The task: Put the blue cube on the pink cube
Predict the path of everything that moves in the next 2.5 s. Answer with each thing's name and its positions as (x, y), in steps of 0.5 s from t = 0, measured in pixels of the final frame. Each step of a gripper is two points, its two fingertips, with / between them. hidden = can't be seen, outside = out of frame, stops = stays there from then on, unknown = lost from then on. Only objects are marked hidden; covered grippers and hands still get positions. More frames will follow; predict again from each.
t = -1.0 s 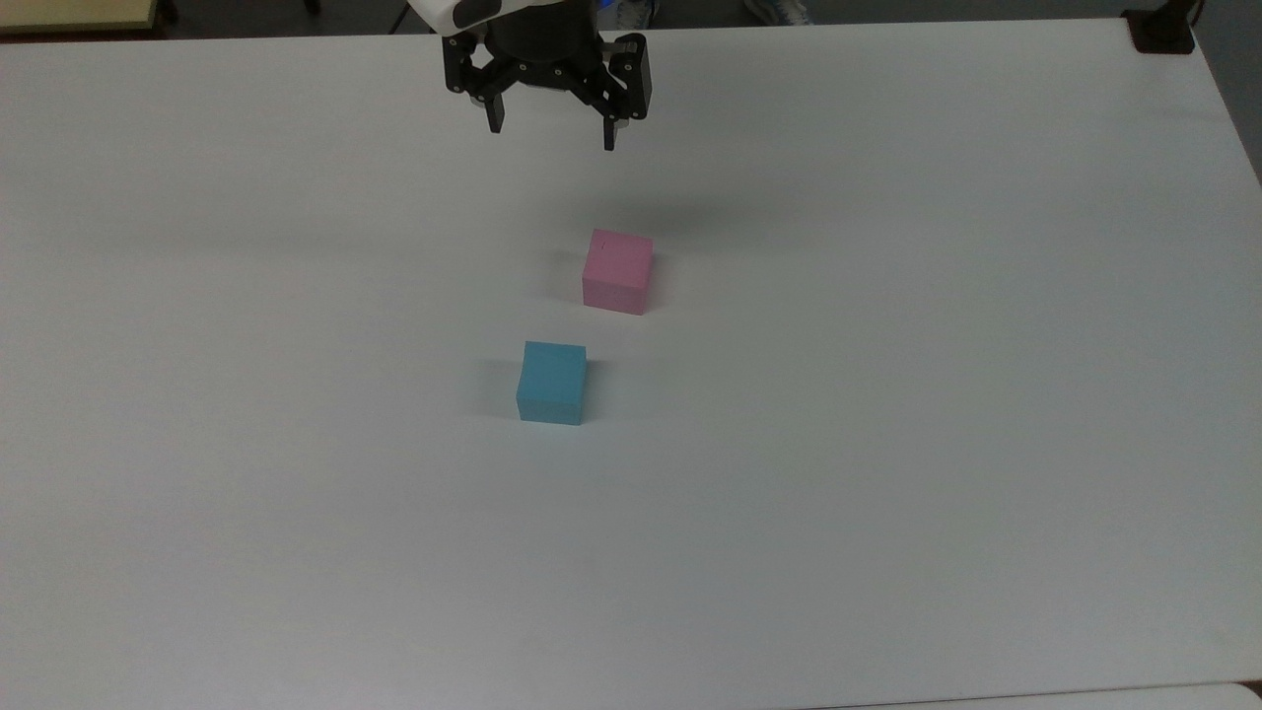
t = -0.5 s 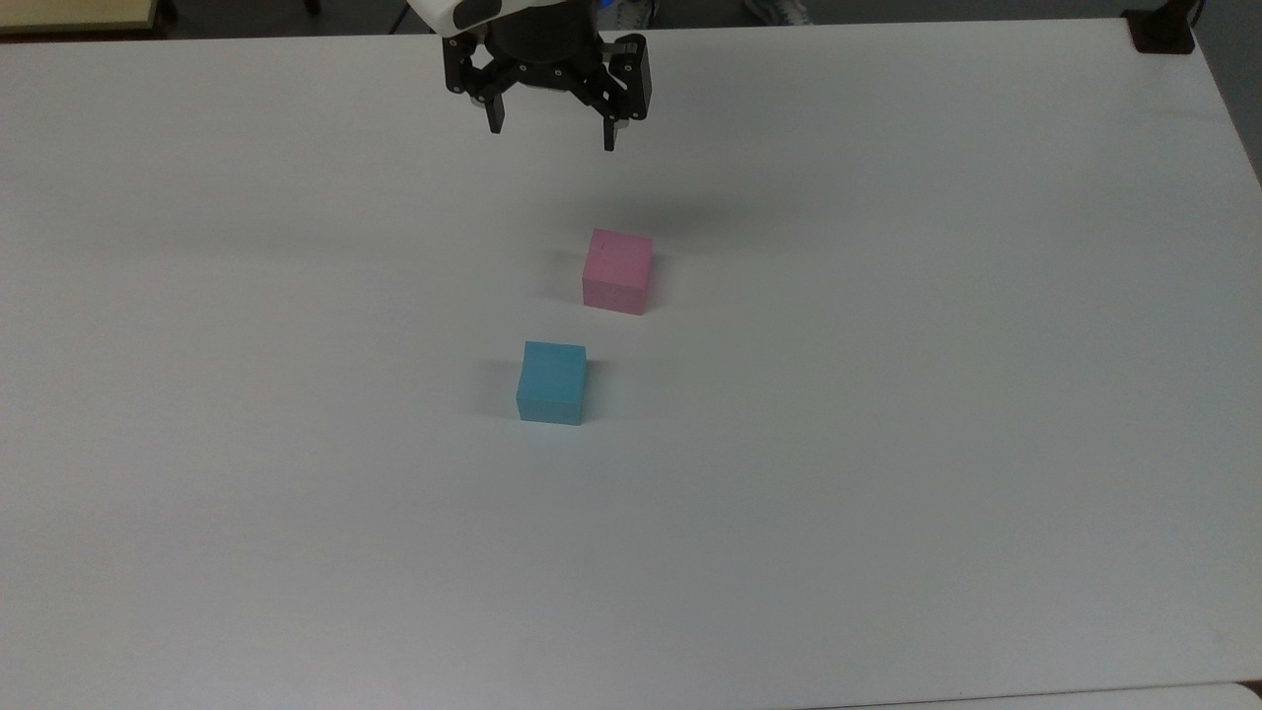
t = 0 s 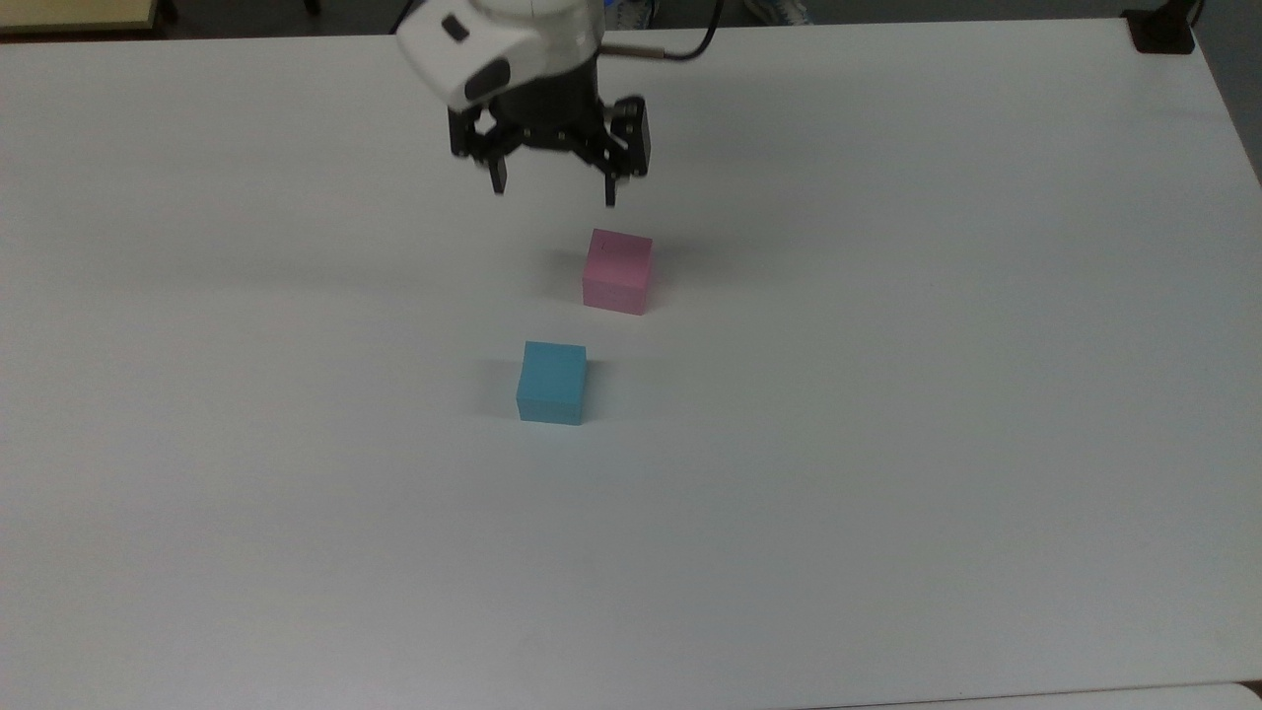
blue cube: (552, 383) (552, 383) (552, 383) (554, 379) (590, 280) (601, 238)
gripper: (505, 186)/(604, 197) (512, 314)/(603, 324) (515, 369)/(600, 378) (530, 389)/(584, 394) (565, 282)/(621, 285) (570, 239)/(625, 241)

